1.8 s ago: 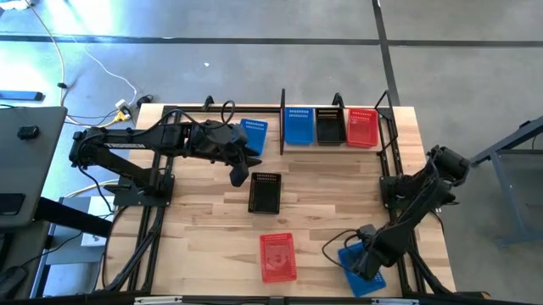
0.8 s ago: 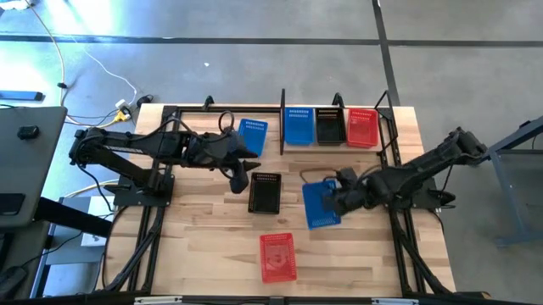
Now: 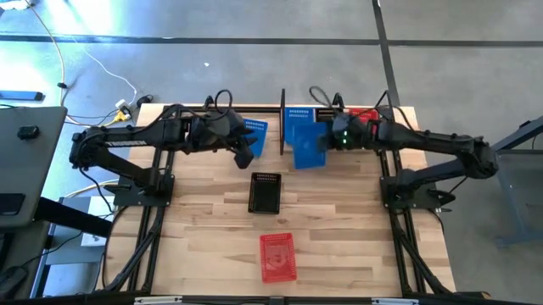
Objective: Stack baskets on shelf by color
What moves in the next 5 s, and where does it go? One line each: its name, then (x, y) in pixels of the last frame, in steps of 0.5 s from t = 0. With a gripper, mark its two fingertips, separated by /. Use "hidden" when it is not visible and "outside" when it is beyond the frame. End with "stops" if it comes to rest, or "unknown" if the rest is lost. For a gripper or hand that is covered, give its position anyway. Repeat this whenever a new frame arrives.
blue plastic basket: (310, 146) (312, 122) (309, 109) (304, 118) (302, 121) (301, 121) (300, 122) (300, 124) (300, 122) (302, 127) (302, 128)
robot's left gripper: (254, 131)/(258, 138) (252, 123)/(256, 129) (251, 120)/(255, 126) (251, 120)/(255, 126) (250, 120)/(255, 126) (251, 120)/(255, 126) (250, 120)/(255, 126) (250, 120)/(255, 126) (250, 120)/(255, 126) (250, 119)/(255, 125) (248, 115)/(253, 121)
robot's right gripper: (321, 140)/(321, 140) (322, 113)/(322, 113) (321, 105)/(321, 105) (315, 114)/(315, 114) (313, 118)/(313, 118) (309, 116)/(311, 116) (309, 117)/(312, 117) (311, 120)/(312, 120) (311, 121)/(312, 121) (315, 124)/(315, 124) (314, 125)/(317, 125)

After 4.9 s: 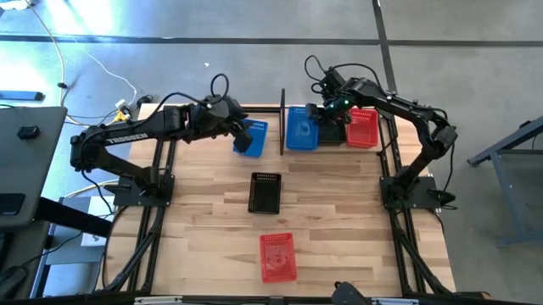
robot's left gripper: (249, 116)/(253, 121) (247, 113)/(252, 118) (246, 120)/(251, 126) (246, 120)/(251, 126) (246, 119)/(251, 125) (244, 125)/(248, 130) (234, 143)/(239, 146) (237, 158)/(242, 162) (241, 171)/(247, 174) (243, 180)/(249, 183) (248, 187)/(254, 189)
robot's right gripper: (314, 125)/(316, 125) (314, 123)/(317, 123) (312, 145)/(315, 144) (312, 153)/(315, 151) (309, 151)/(313, 150) (313, 154)/(317, 152) (313, 157)/(317, 155) (299, 176)/(303, 174) (299, 188)/(302, 185) (301, 192)/(303, 188) (303, 190)/(305, 187)

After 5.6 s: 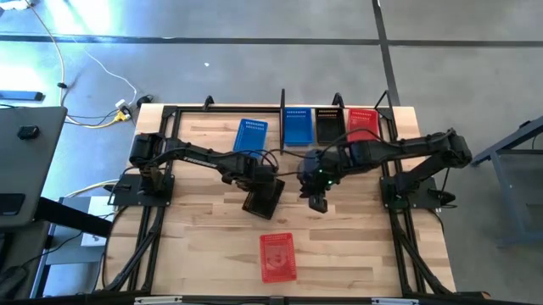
black plastic basket: (264, 197) (274, 190) (285, 175) (291, 167) (295, 162) (300, 156) (304, 156) (315, 143) (331, 109) (330, 113) (330, 118)
robot's left gripper: (253, 187)/(254, 187) (264, 183)/(264, 183) (273, 167)/(274, 167) (284, 157)/(284, 157) (289, 152)/(289, 152) (287, 150)/(289, 151) (284, 144)/(290, 147) (279, 126)/(284, 130) (276, 120)/(280, 126) (274, 115)/(277, 120) (273, 113)/(276, 118)
robot's right gripper: (301, 196)/(301, 192) (296, 203)/(295, 198) (295, 201)/(292, 192) (298, 197)/(296, 188) (302, 185)/(302, 176) (304, 178)/(304, 177) (308, 181)/(308, 181) (315, 164)/(315, 163) (331, 127)/(331, 127) (336, 131)/(336, 131) (338, 133)/(338, 133)

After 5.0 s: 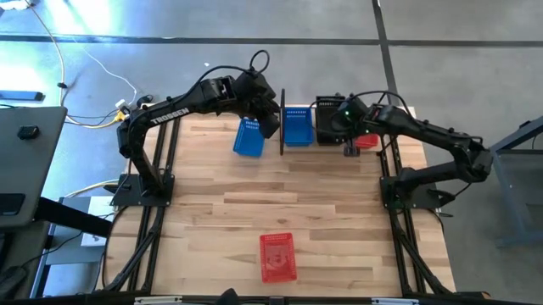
robot's left gripper: (273, 113)/(276, 118) (273, 112)/(277, 117) (273, 112)/(277, 117) (270, 116)/(274, 121) (264, 142)/(266, 148) (259, 163)/(261, 169) (256, 185)/(258, 191) (244, 193)/(247, 200) (238, 189)/(241, 195) (239, 187)/(242, 193) (240, 185)/(243, 191)
robot's right gripper: (338, 133)/(338, 133) (337, 136)/(337, 136) (337, 137)/(337, 134) (340, 137)/(342, 132) (323, 172)/(324, 167) (310, 210)/(309, 204) (306, 224)/(305, 217) (297, 242)/(294, 235) (298, 271)/(295, 264) (290, 279)/(286, 269) (288, 283)/(285, 274)

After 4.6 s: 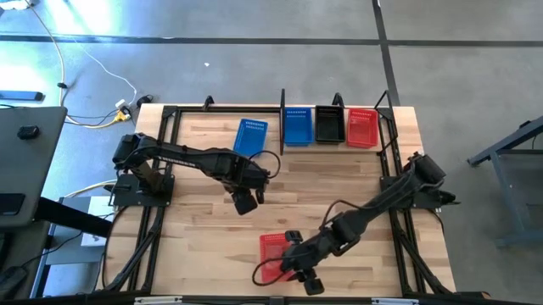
red plastic basket: (277, 258) (280, 255) (283, 253) (286, 251) (300, 238) (314, 225) (331, 198) (351, 161) (366, 133) (369, 120) (366, 119)
robot's left gripper: (239, 187)/(242, 193) (240, 185)/(243, 191) (240, 185)/(243, 191) (240, 185)/(242, 191) (240, 185)/(243, 191) (239, 185)/(242, 191) (243, 186)/(246, 192) (249, 173)/(251, 179) (247, 155)/(249, 161) (245, 142)/(246, 148) (246, 135)/(247, 140)
robot's right gripper: (288, 280)/(285, 270) (289, 285)/(286, 275) (289, 286)/(286, 276) (291, 276)/(291, 274) (299, 270)/(299, 270) (311, 250)/(311, 250) (331, 224)/(331, 224) (348, 184)/(348, 184) (362, 152)/(362, 152) (367, 139)/(367, 139) (364, 137)/(364, 137)

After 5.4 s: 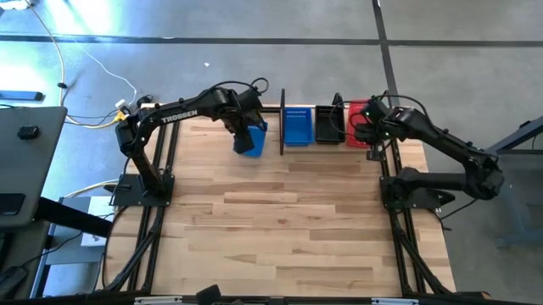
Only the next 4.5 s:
robot's left gripper: (245, 132)/(247, 138) (246, 132)/(248, 137) (247, 131)/(250, 136) (247, 131)/(250, 136) (247, 131)/(249, 136) (247, 131)/(249, 136) (242, 136)/(244, 141) (242, 141)/(243, 146) (241, 154)/(242, 159) (246, 152)/(246, 157)
robot's right gripper: (365, 138)/(365, 138) (362, 140)/(362, 140) (362, 140)/(362, 139) (363, 138)/(363, 138) (362, 139)/(362, 137) (364, 141)/(366, 135) (358, 135)/(361, 131) (353, 139)/(357, 135) (349, 135)/(353, 131) (347, 133)/(351, 129)

